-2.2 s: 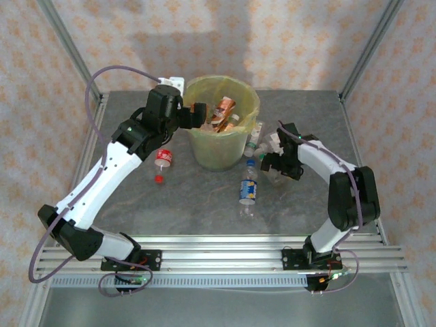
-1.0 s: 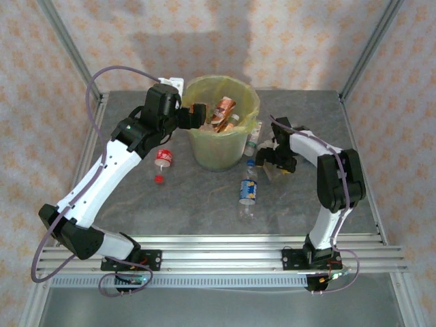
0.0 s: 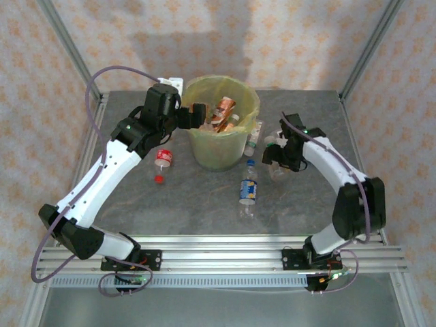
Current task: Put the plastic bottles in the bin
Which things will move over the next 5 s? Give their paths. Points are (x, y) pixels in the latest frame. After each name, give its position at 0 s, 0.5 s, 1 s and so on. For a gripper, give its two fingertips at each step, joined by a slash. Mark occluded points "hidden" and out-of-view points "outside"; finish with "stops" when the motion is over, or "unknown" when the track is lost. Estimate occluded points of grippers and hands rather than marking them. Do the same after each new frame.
clear bottle with white cap and green neck band: (275, 159) (283, 130) (258, 116) (233, 103) (217, 104) (217, 120) (214, 124) stops
left gripper: (204, 107)/(203, 124) (202, 104)/(201, 121) (195, 98)/(196, 113) (189, 91)/(192, 106) (184, 88)/(188, 101) (183, 89)/(187, 102) (181, 89)/(185, 103) (179, 90)/(182, 105) (179, 93)/(183, 108) stops
right gripper: (264, 161)/(283, 164) (272, 135)/(290, 138) (247, 121)/(265, 123) (221, 108)/(240, 109) (205, 105)/(225, 107) (206, 105)/(229, 107) (229, 99)/(249, 102) (274, 101)/(292, 107) (298, 140)/(317, 147) (302, 139)/(323, 151) (304, 141)/(325, 156)

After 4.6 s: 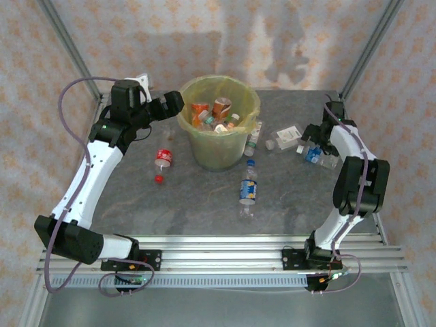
blue-label bottle with white cap: (317, 157) (316, 159) (314, 162) (307, 164) (300, 166) (293, 168) (292, 162) (289, 142) (272, 104) (238, 76) (204, 97)
left gripper: (180, 94)/(183, 108) (180, 95)/(184, 109) (181, 95)/(184, 109) (181, 96)/(185, 110) (182, 97)/(185, 111) (182, 97)/(185, 112) (181, 97)/(185, 112) (180, 97)/(184, 111) (180, 97)/(183, 111) (177, 98)/(181, 112) (172, 100)/(176, 116)
right gripper: (303, 139)/(324, 152) (304, 141)/(325, 157) (304, 143)/(326, 162) (298, 149)/(319, 167) (289, 156)/(310, 172) (281, 163)/(302, 177) (282, 159)/(299, 170) (278, 143)/(295, 151) (259, 108)/(276, 116) (226, 80)/(243, 87) (192, 99)/(210, 103)

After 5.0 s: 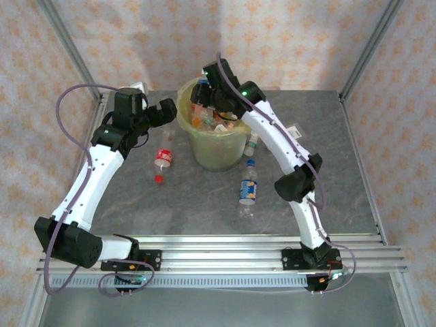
blue-label bottle with white cap: (204, 97) (197, 112) stops
right gripper: (192, 99)/(210, 103) (183, 108)/(207, 112) (186, 106)/(208, 110) (190, 109)/(210, 111) (191, 112)/(210, 114) (198, 102)/(217, 105) (231, 98)/(249, 103) (277, 112)/(292, 121) (261, 123)/(277, 134) (256, 124)/(272, 135) (252, 122)/(268, 131)

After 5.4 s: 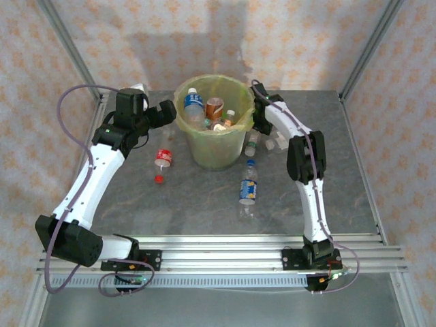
clear bottle with white label and green band: (253, 138) (254, 135) (267, 121) (262, 106) (241, 95) (223, 94) (215, 108) (217, 114) stops
right gripper: (250, 125)/(266, 133) (250, 123)/(265, 130) (260, 109)/(275, 116) (254, 92)/(270, 100) (232, 81)/(249, 88) (214, 80)/(232, 86) (204, 94)/(223, 98) (199, 104)/(225, 107) (200, 104)/(225, 106) (207, 99)/(227, 102) (209, 100)/(226, 102)

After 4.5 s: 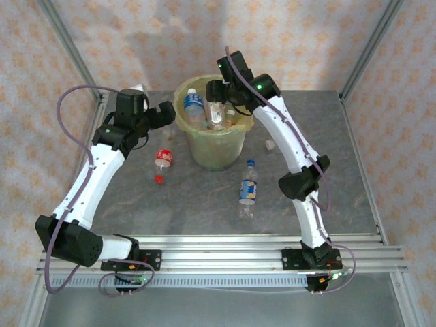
red-label bottle with red cap: (164, 153) (164, 153) (164, 153) (164, 153) (164, 153) (164, 153) (159, 154) (160, 153) (168, 134) (178, 109) (190, 90)
left gripper: (171, 103)/(174, 119) (171, 105)/(175, 120) (169, 111)/(174, 126) (166, 121)/(172, 134) (159, 138)/(174, 144) (153, 151)/(176, 150) (146, 155)/(170, 151) (149, 156)/(169, 152) (161, 135)/(178, 135) (174, 108)/(189, 113) (189, 87)/(200, 97)
right gripper: (207, 99)/(227, 102) (209, 100)/(226, 102) (208, 100)/(224, 103) (204, 101)/(221, 104) (204, 95)/(223, 97) (226, 92)/(244, 95) (239, 105)/(255, 109) (239, 107)/(256, 111) (238, 103)/(253, 110) (238, 98)/(250, 107) (239, 92)/(249, 103)

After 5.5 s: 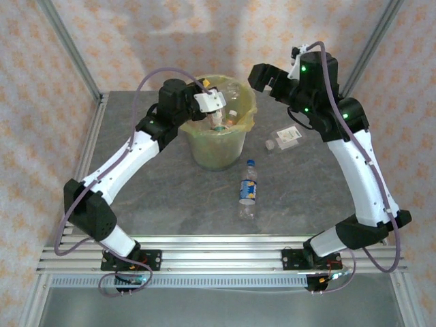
blue-label bottle with white cap: (197, 115) (197, 115) (197, 115) (197, 115) (197, 115) (197, 115) (196, 119) (196, 124) stops
clear bottle with white label and green band: (216, 112) (216, 112) (216, 112) (216, 112) (217, 113) (217, 113) (217, 119) (217, 123) stops
red-label bottle with red cap: (208, 96) (211, 95) (213, 94) (213, 95) (214, 88) (211, 82) (211, 83) (215, 85) (216, 91) (212, 92) (212, 92)
bin with yellow liner: (216, 122) (216, 122) (217, 122) (217, 122) (217, 123) (217, 123) (217, 127) (217, 131) stops
left gripper: (206, 83)/(210, 104) (212, 81)/(215, 106) (215, 78)/(217, 109) (216, 79)/(217, 111) (218, 73)/(218, 103) (215, 67)/(217, 96) (215, 69)/(219, 99) (218, 77)/(219, 103) (215, 74)/(220, 104) (199, 56)/(208, 88) (186, 57)/(179, 80)
right gripper: (249, 80)/(260, 91) (239, 76)/(250, 85) (233, 78)/(245, 85) (231, 82)/(243, 89) (235, 78)/(247, 86) (236, 74)/(247, 82) (232, 77)/(245, 84) (236, 71)/(248, 78) (236, 79)/(248, 86) (233, 88)/(247, 94) (235, 95)/(249, 99)

